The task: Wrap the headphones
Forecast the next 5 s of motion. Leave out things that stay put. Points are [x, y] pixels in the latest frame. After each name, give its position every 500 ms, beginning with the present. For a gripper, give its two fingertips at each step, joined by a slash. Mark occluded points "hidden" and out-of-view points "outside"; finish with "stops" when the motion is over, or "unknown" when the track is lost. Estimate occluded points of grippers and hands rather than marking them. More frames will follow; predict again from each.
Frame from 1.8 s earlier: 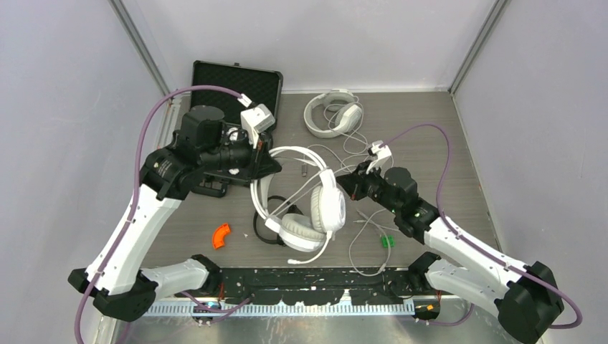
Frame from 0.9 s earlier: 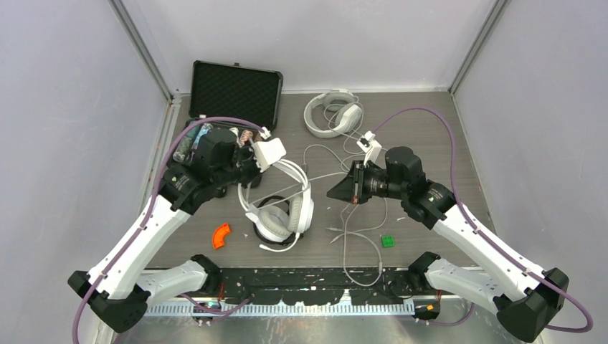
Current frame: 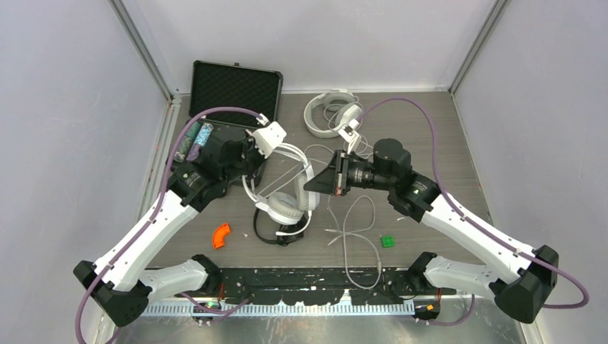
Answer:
white headset with microphone boom: [281, 189] [287, 172] [294, 155] [300, 138] [300, 129] [300, 124] stops
robot's left gripper: [260, 151]/[262, 153] [258, 147]/[259, 148] [254, 139]/[256, 139] [258, 137]/[260, 137] [259, 134]/[261, 134] [260, 129]/[261, 128] [263, 128]/[265, 128] [268, 132]/[270, 131] stops
robot's right gripper: [305, 187]/[305, 187] [285, 193]/[286, 193] [281, 192]/[283, 191] [288, 200]/[290, 198] [284, 207]/[288, 203] [280, 216]/[285, 210] [292, 216]/[292, 216] [292, 215]/[295, 212] [300, 221]/[300, 221] [303, 231]/[310, 217] [309, 233]/[319, 213]

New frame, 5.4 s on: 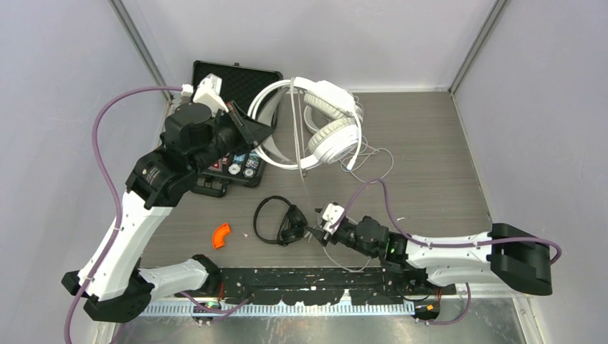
white headset with microphone boom: [305, 124] [316, 156] [312, 188] [290, 209] [280, 209] [278, 205] [276, 201] [276, 195] [284, 180] [292, 164] [300, 148]
small green brick: hidden hidden [388, 241] [388, 241] [388, 240] [388, 235] [388, 230] [388, 226] [388, 226] [388, 226] hidden
robot's left gripper: [269, 129]/[271, 128] [276, 132]/[277, 131] [291, 165]/[292, 166] [274, 172]/[275, 174] [271, 167]/[272, 170] [271, 161]/[271, 163] [268, 156]/[269, 158] [260, 150]/[261, 152] [256, 144]/[258, 145] [255, 142]/[257, 143] [259, 140]/[261, 140]
robot's right gripper: [306, 225]/[315, 209] [317, 195]/[317, 195] [331, 185]/[331, 184] [331, 187]/[332, 187] [328, 196]/[328, 196] [324, 198]/[325, 198] [313, 197]/[314, 196] [296, 194]/[297, 194] [284, 193]/[285, 192] stops

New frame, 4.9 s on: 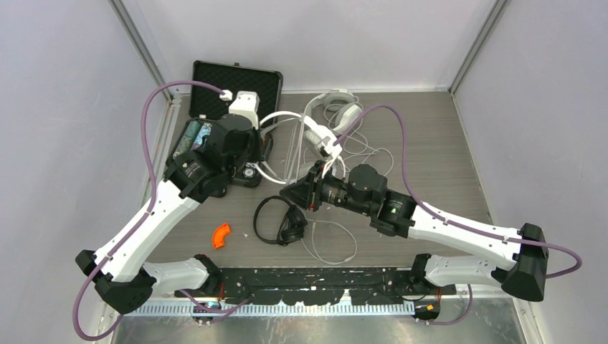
white headset with microphone boom: [299, 150] [302, 140] [305, 130] [307, 123] [310, 119] [312, 118] [318, 147] [312, 187] [297, 207] [280, 213] [278, 204]
robot's left gripper: [259, 140]/[261, 140] [260, 135]/[262, 135] [261, 126]/[263, 126] [264, 120]/[266, 120] [267, 114]/[269, 114] [271, 114]/[273, 114] [284, 129]/[285, 129] [284, 159]/[286, 160] [278, 167]/[280, 169] [270, 166]/[271, 169] [270, 161]/[271, 163]
robot's right gripper: [281, 192]/[283, 189] [284, 195]/[287, 193] [287, 201]/[291, 197] [293, 214]/[298, 207] [302, 221]/[307, 215] [311, 224]/[315, 220] [321, 211]/[321, 211] [344, 185]/[344, 185] [344, 181]/[344, 181] [337, 190]/[337, 190] [331, 192]/[331, 192]

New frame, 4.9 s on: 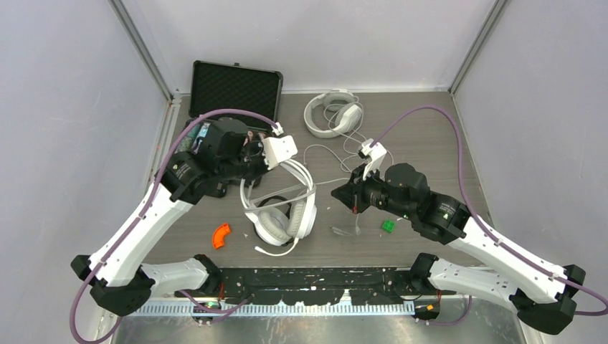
white headset with microphone boom: [278, 205] [278, 199] [283, 185] [291, 170] [298, 154] [303, 144] [307, 137] [310, 126] [313, 122] [313, 119] [317, 116]
robot's left gripper: [271, 162]/[272, 164] [268, 158]/[269, 160] [262, 148]/[264, 150] [261, 144]/[263, 145] [261, 138]/[263, 138] [265, 134]/[267, 134] [265, 133]/[267, 133] [270, 126]/[272, 126] [271, 125]/[273, 124] [270, 120]/[272, 119] [275, 116]/[277, 116]
robot's right gripper: [334, 191]/[334, 191] [319, 196]/[319, 195] [300, 187]/[302, 186] [293, 182]/[295, 181] [294, 177]/[297, 177] [295, 174]/[299, 174] [293, 175]/[299, 173] [306, 168]/[314, 167] [310, 187]/[321, 180] [314, 207]/[321, 205] [322, 203]/[327, 214]

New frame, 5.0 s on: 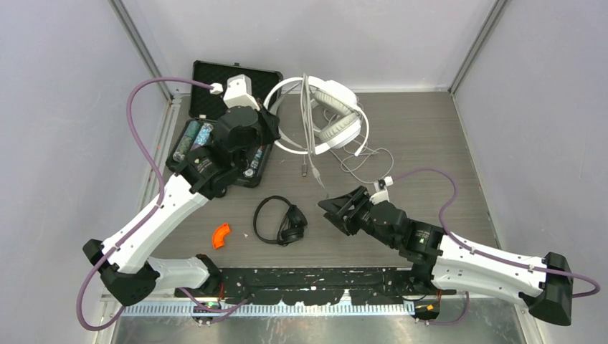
white headset with microphone boom: [316, 117] [320, 115] [327, 119] [334, 121] [336, 120] [334, 118] [327, 121] [329, 146] [330, 171] [335, 192] [340, 199]
robot's left gripper: [275, 117]/[277, 117] [280, 113]/[282, 113] [289, 113]/[291, 113] [297, 115]/[299, 115] [301, 111]/[303, 111] [300, 110]/[302, 110] [280, 99]/[282, 99] [279, 109]/[281, 109] [293, 152]/[295, 153] [313, 170]/[314, 171] [328, 172]/[329, 173]
robot's right gripper: [320, 203]/[325, 214] [338, 192]/[339, 209] [322, 185]/[323, 204] [315, 180]/[315, 200] [302, 188]/[304, 207] [303, 192]/[303, 192] [307, 190]/[307, 190] [322, 181]/[322, 181] [345, 169]/[345, 169] [356, 174]/[356, 174] [369, 184]/[369, 184]

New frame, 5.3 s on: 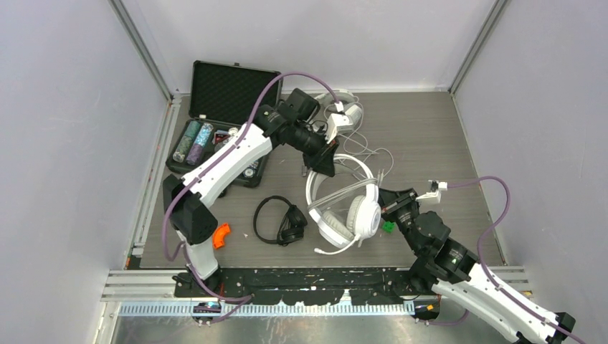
robot's left gripper: [333, 173]/[334, 174] [336, 178]/[336, 179] [335, 187]/[335, 188] [333, 187]/[335, 191] [332, 185]/[336, 195] [333, 181]/[339, 192] [318, 145]/[334, 163] [260, 161]/[284, 180] [240, 170]/[267, 187] stops
robot's right gripper: [369, 187]/[369, 187] [376, 190]/[376, 190] [377, 199]/[377, 199] [376, 201]/[377, 202] [379, 203]/[382, 206] [382, 200]/[388, 206] [387, 184]/[393, 192] [360, 133]/[378, 141] [328, 121]/[345, 115] [304, 137]/[316, 128] [302, 137]/[314, 126]

